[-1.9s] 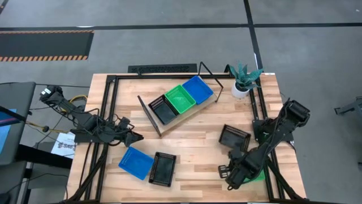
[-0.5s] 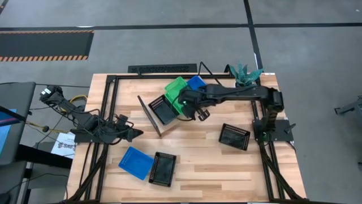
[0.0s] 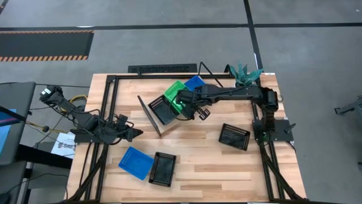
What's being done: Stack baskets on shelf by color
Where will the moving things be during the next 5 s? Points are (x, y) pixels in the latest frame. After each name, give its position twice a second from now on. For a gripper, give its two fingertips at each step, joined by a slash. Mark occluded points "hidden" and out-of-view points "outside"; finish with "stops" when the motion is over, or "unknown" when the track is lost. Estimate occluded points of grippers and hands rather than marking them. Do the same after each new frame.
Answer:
black plastic basket: (234, 137) (234, 137) (234, 137) (234, 137) (234, 137) (234, 137) (234, 137) (234, 136) (228, 128) (190, 114) (167, 104)
robot's right gripper: (190, 106)/(189, 106) (189, 106)/(188, 105) (189, 106)/(188, 105) (189, 106)/(186, 102) (190, 105)/(189, 96) (213, 123)/(219, 117) (217, 133)/(225, 131) (216, 137)/(222, 136) (214, 137)/(214, 137) (191, 129)/(191, 129) (175, 117)/(175, 117)

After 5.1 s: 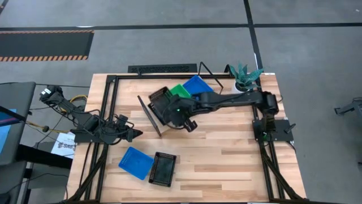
black plastic basket: (163, 102) (162, 104) (161, 105) (160, 107) stops
robot's right gripper: (174, 117)/(173, 117) (174, 117)/(173, 116) (171, 116)/(171, 115) (172, 118)/(172, 117) (173, 118)/(172, 116) (175, 115)/(171, 110) (174, 124)/(175, 115) (169, 149)/(170, 141) (167, 159)/(167, 150) (169, 157)/(170, 149) (169, 157)/(170, 151)

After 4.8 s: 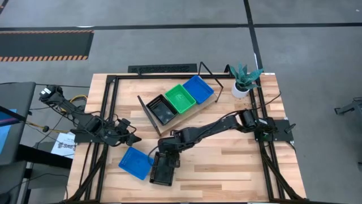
black plastic basket: (163, 168) (169, 166) (184, 158) (175, 111) (169, 108) stops
robot's left gripper: (139, 139)/(141, 140) (139, 139)/(141, 140) (139, 138)/(141, 139) (140, 136)/(142, 137) (140, 134)/(142, 135) (140, 132)/(142, 133) (140, 132)/(142, 132) (140, 132)/(142, 132) (136, 144)/(138, 144) (138, 144)/(138, 144) (121, 144)/(121, 144)
robot's right gripper: (169, 156)/(169, 149) (170, 156)/(170, 152) (179, 146)/(179, 146) (172, 99)/(171, 99) (163, 95)/(162, 95) (162, 97)/(161, 96) (162, 98)/(158, 92) (179, 108)/(177, 103) (190, 138)/(190, 138) (196, 155)/(195, 154) (201, 158)/(201, 157)

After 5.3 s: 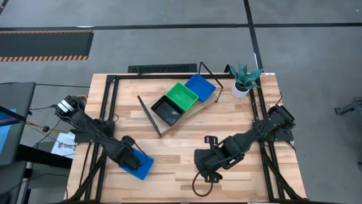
blue plastic basket: (136, 163) (161, 167) (185, 170) (190, 171) (190, 171) (190, 171) (191, 164) (194, 150) (200, 112) (199, 78) (197, 80)
robot's left gripper: (120, 154)/(120, 154) (152, 167)/(152, 167) (179, 158)/(179, 158) (179, 161)/(179, 161) (172, 151)/(172, 151) (161, 147)/(162, 151) (156, 143)/(158, 149) (153, 145)/(156, 150) (152, 141)/(155, 146) (149, 132)/(153, 136) (150, 126)/(155, 129)
robot's right gripper: (203, 162)/(203, 161) (207, 166)/(207, 165) (220, 160)/(223, 156) (213, 176)/(220, 168) (205, 183)/(203, 171) (206, 182)/(200, 173) (201, 174)/(200, 173) (204, 171)/(204, 171) (212, 119)/(212, 119) (207, 84)/(207, 84) (206, 84)/(206, 84)

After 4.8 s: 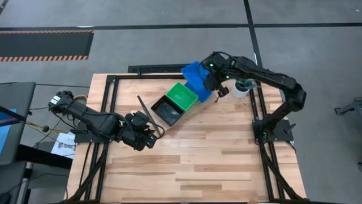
blue plastic basket: (197, 77) (197, 83) stops
robot's left gripper: (150, 127)/(155, 131) (150, 125)/(155, 128) (150, 125)/(155, 128) (150, 124)/(154, 128) (150, 124)/(155, 127) (150, 120)/(155, 124) (150, 120)/(155, 123) (150, 113)/(154, 119) (140, 107)/(141, 114) (133, 117)/(131, 122) (139, 128)/(137, 132)
robot's right gripper: (205, 83)/(205, 83) (207, 87)/(207, 87) (207, 89)/(206, 88) (207, 89)/(204, 85) (206, 89)/(204, 84) (199, 84)/(199, 84) (203, 91)/(203, 91) (214, 81)/(215, 79) (225, 98)/(225, 97) (228, 107)/(227, 106) (224, 117)/(223, 116)

